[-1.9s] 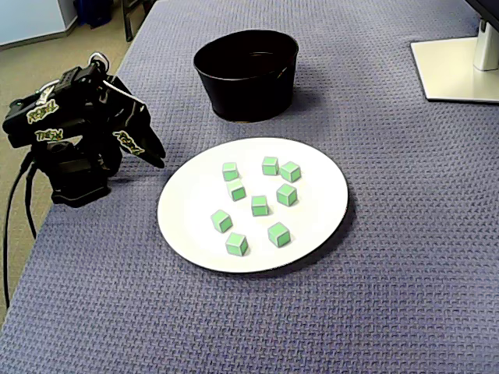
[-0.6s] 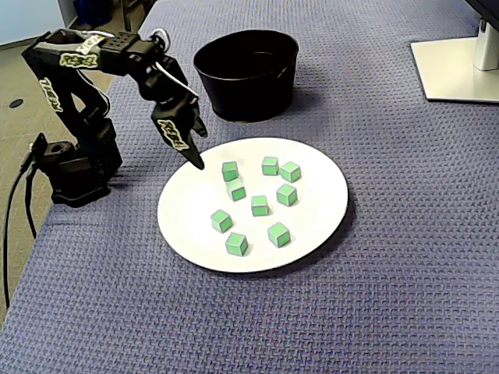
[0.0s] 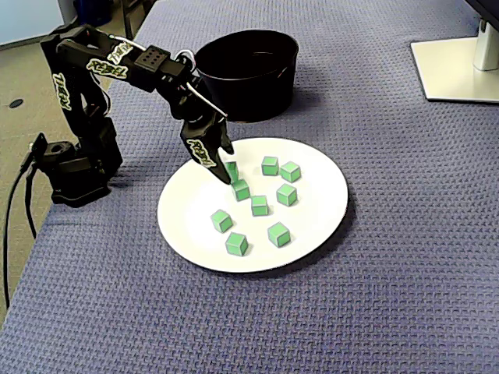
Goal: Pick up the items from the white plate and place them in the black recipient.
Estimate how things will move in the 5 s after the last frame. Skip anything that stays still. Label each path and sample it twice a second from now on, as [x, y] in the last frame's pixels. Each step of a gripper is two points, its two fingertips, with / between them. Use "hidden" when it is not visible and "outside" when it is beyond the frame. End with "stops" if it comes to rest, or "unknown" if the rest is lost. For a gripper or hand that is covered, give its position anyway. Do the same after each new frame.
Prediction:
green cube: [230, 171] [230, 171] [229, 163] [227, 109] [244, 31] [259, 55] [268, 75] stops
gripper: [232, 187]/[241, 168] [232, 186]/[238, 173] [233, 185]/[234, 183] [218, 108]/[220, 106] [236, 30]/[237, 28] [250, 51]/[252, 48] [231, 40]/[260, 11] [199, 163]/[244, 152] [212, 194]/[246, 186] [220, 197]/[248, 190] [224, 201]/[236, 198]

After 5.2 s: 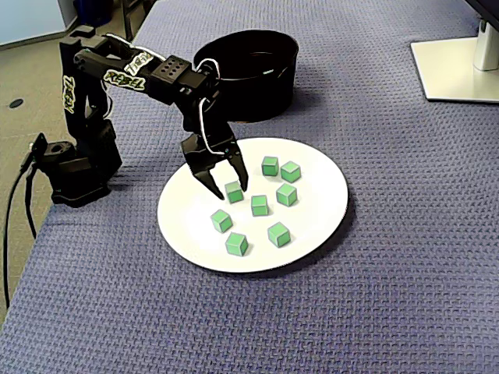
green cube: [234, 192] [219, 173] [210, 32] [241, 19] hidden hidden hidden hidden hidden hidden hidden
green cube: [221, 221] [221, 221] [221, 221] [221, 221] [221, 221] [221, 221] [221, 221] [221, 222] [216, 220] [208, 196] hidden
gripper: [224, 201]/[231, 200] [213, 183]/[215, 182] [206, 10]/[207, 7] [247, 54]/[248, 52] [220, 65]/[244, 39] [158, 180]/[197, 162] [186, 227]/[223, 206] [201, 247]/[231, 228] [205, 245]/[212, 241] [200, 173]/[203, 172] outside

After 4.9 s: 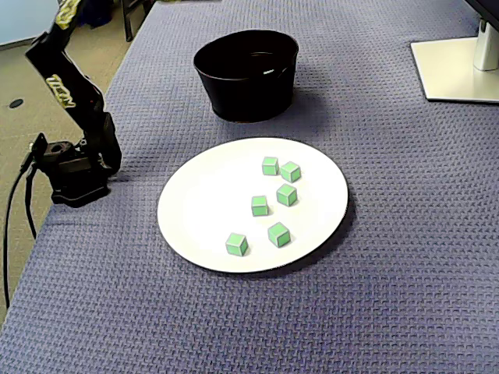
green cube: [270, 166] [270, 166] [270, 166] [270, 166] [270, 166] [269, 167] [260, 152] [239, 113] [209, 0] [258, 76] [258, 75]
gripper: outside [251, 75]/[251, 73] [242, 56]/[246, 34] [254, 142]/[265, 116] [267, 176]/[282, 150] [267, 186]/[277, 169] [270, 182]/[271, 180] [233, 119]/[234, 117] [211, 8]/[212, 6] [241, 66]/[257, 47] [221, 125]/[256, 111]

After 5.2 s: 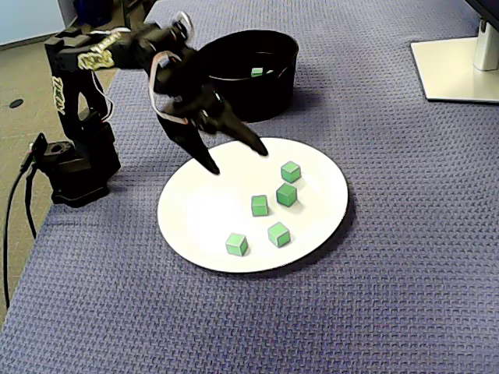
green cube: [260, 206] [260, 206] [260, 206] [260, 206] [254, 208] [245, 140] [236, 54] [242, 45] hidden hidden hidden
gripper: [218, 176]/[254, 175] [228, 215]/[258, 219] [242, 210]/[263, 210] [247, 206]/[261, 206] [246, 209]/[249, 208] [232, 181]/[235, 181] outside [240, 67]/[241, 65] [248, 26]/outside [264, 144]/[301, 121] [275, 189]/[302, 172]

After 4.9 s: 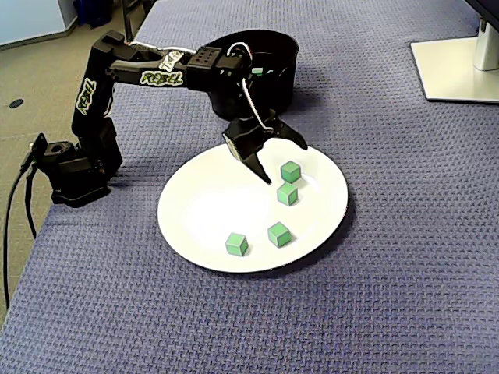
green cube: [290, 171] [287, 175] [260, 100] hidden hidden hidden hidden hidden hidden hidden hidden
green cube: [288, 194] [288, 194] [288, 194] [288, 194] [288, 194] [288, 194] [288, 194] [288, 194] [276, 193] [267, 192] hidden
gripper: [272, 186]/[303, 168] [280, 191]/[289, 185] [254, 103]/[256, 101] outside [250, 83]/[257, 75] [248, 30]/outside [272, 169]/[305, 141] [275, 210]/[301, 188] [280, 221]/[292, 210] [265, 184]/[268, 182] outside

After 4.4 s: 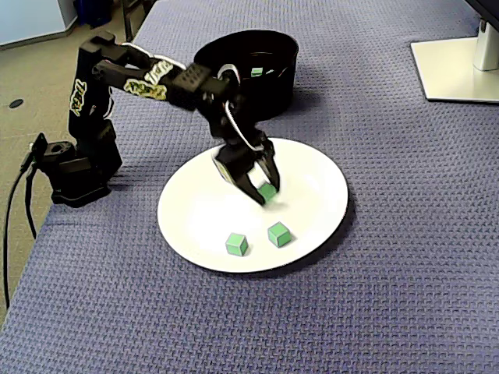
green cube: [236, 245] [236, 245] [236, 245] [236, 245] [236, 245] [235, 244] [226, 242] [221, 241] hidden [240, 22] [239, 78]
gripper: [268, 209]/[270, 207] outside [264, 57]/[265, 55] [235, 65]/[284, 30] [168, 209]/[201, 227] [207, 244]/[242, 262] [211, 246]/[230, 255] [207, 229]/[210, 230] outside [246, 58]/[246, 56] [247, 44]/[270, 11]

